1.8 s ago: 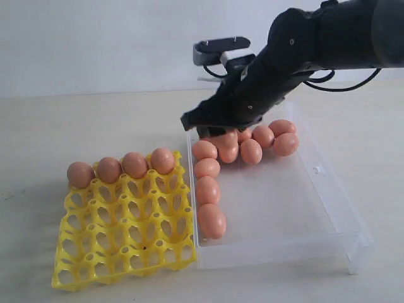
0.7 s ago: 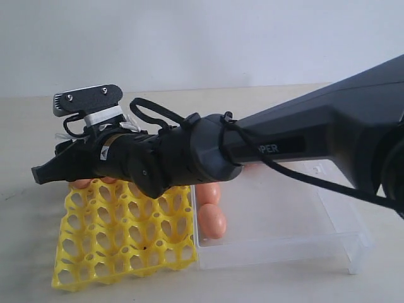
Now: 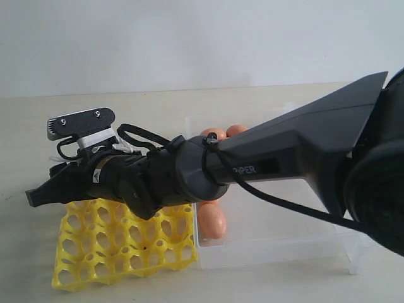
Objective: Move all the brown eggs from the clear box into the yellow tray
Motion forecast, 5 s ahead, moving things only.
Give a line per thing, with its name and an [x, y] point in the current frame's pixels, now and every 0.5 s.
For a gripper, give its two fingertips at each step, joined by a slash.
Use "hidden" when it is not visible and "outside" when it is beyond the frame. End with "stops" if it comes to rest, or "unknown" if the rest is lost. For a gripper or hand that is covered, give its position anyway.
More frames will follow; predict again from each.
brown egg: hidden hidden hidden [207, 169] [207, 169] [207, 169] [207, 169] [207, 169] [207, 169] [209, 172] [213, 177]
robot's right gripper: [53, 178]/[83, 167] [54, 180]/[84, 169] [52, 180]/[87, 169] [39, 142]/[79, 132] [173, 141]/[188, 132] [217, 155]/[247, 149] [202, 178]/[230, 175] [201, 187]/[228, 182] [199, 187]/[223, 183] [198, 167]/[221, 162] [146, 125]/[173, 116]

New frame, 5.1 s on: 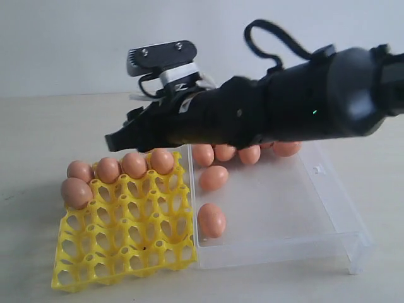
brown egg: [213, 178] [213, 177] [212, 175] [211, 174] [211, 174] [211, 174] [211, 174] [211, 174] [213, 174] [216, 173] [178, 152]
robot's right gripper: [124, 130]/[153, 120] [89, 158]/[119, 148] [93, 172]/[121, 162] [87, 165]/[115, 156] [81, 163]/[115, 153] [140, 147]/[156, 140] [182, 130]/[214, 135] [201, 146]/[227, 161] [204, 163]/[228, 179] [207, 162]/[227, 176] [172, 115]/[198, 115]

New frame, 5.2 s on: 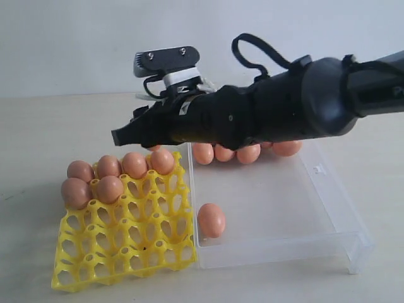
brown egg: [153, 138] hidden hidden hidden hidden [136, 177] stops
brown egg: [134, 165] hidden hidden hidden hidden hidden hidden [133, 157] stops
robot's right gripper: [131, 128]/[158, 120] [116, 163]/[141, 150] [116, 160]/[142, 148] [113, 167]/[138, 156] [120, 166]/[145, 155] [117, 150]/[148, 137] [120, 155]/[155, 143] [223, 158]/[254, 155] [209, 194]/[238, 194] [204, 207]/[232, 205] [200, 212]/[229, 209]

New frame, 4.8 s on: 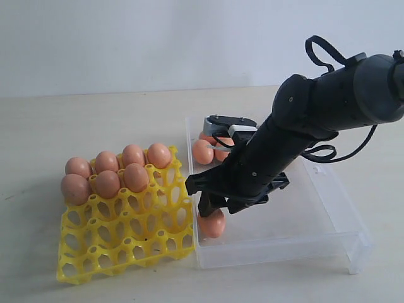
brown egg: [211, 221] [218, 219] [222, 217] [200, 144] hidden hidden hidden hidden hidden hidden hidden
robot's right gripper: [200, 211]/[229, 209] [201, 218]/[229, 215] [201, 217]/[230, 214] [194, 133]/[225, 125] [146, 122]/[177, 119] [143, 151]/[171, 146] [149, 148]/[177, 144] [151, 157]/[179, 153] [149, 156]/[177, 154] [143, 152]/[171, 151] [142, 152]/[170, 151]

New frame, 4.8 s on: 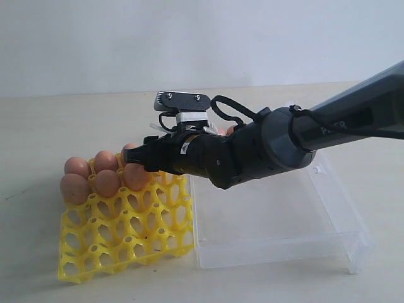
yellow egg tray: [126, 215] [126, 215] [126, 215] [126, 215] [126, 215] [130, 232] [133, 246] [133, 246] [133, 246] [132, 241] [129, 231]
brown egg: [75, 189] [75, 189] [75, 189] [75, 189] [75, 189] [76, 206] [77, 218] [77, 218] [77, 218] [78, 213] [80, 201]
brown egg: [107, 184] [107, 184] [107, 184] [107, 184] [107, 184] [110, 201] [112, 213] [112, 213] [112, 213] [112, 209] [113, 198]
brown egg: [136, 177] [135, 177] [134, 177] [134, 177] [134, 177] [137, 194] [138, 207] hidden hidden hidden hidden
brown egg: [78, 169] [78, 169] [78, 169] [78, 169] [78, 169] [79, 184] [81, 195] hidden hidden hidden [87, 175]
brown egg: [107, 163] [107, 163] [107, 163] [107, 163] [107, 163] hidden hidden hidden [110, 189] [110, 189] hidden
brown egg: [133, 157] [133, 157] [133, 157] [133, 157] [133, 157] hidden hidden hidden hidden hidden [143, 167]
brown egg: hidden hidden [159, 155] [159, 155] hidden hidden [168, 179] hidden hidden hidden hidden
robot's right gripper: [143, 152]/[171, 151] [141, 149]/[171, 148] [128, 136]/[161, 134] [154, 156]/[154, 156] [152, 221]/[153, 221] [155, 256]/[155, 255] [118, 227]/[119, 227] [140, 178]/[140, 178] [125, 236]/[133, 230] [128, 296]/[138, 286] [123, 271]/[132, 262]

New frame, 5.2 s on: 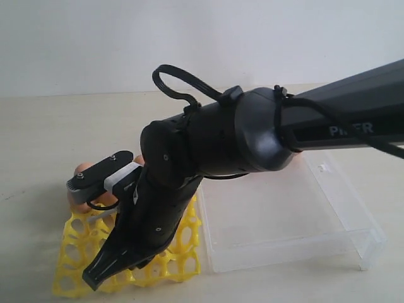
brown egg: hidden [241, 136] [241, 136] [241, 136] [239, 139] [239, 139] [239, 140] [238, 141] [238, 143] [238, 122] hidden
brown egg: hidden [229, 151] [229, 151] [228, 151] [228, 151] [228, 153] [229, 154] [229, 156] [228, 160] [228, 162] hidden
brown egg: [291, 146] [291, 146] [291, 146] [291, 146] [291, 146] [292, 148] [292, 148] [293, 150] [294, 154] [295, 160] hidden
brown egg: hidden [284, 130] [284, 130] [284, 130] [283, 131] [282, 132] [282, 133] [281, 133] [284, 132] [276, 133] [262, 135]
brown egg: hidden [265, 137] [265, 137] [265, 137] [263, 138] [261, 138] [261, 138] [260, 138] [264, 138] [255, 140] [246, 144]
robot's right gripper: [126, 265]/[136, 256] [111, 152]/[139, 133] [228, 113]/[252, 115] [225, 125]/[246, 123] [226, 132]/[246, 131] [226, 134]/[245, 131] [227, 106]/[227, 106] [222, 130]/[242, 125] [222, 147]/[244, 140] [221, 134]/[241, 128] [158, 123]/[188, 112]

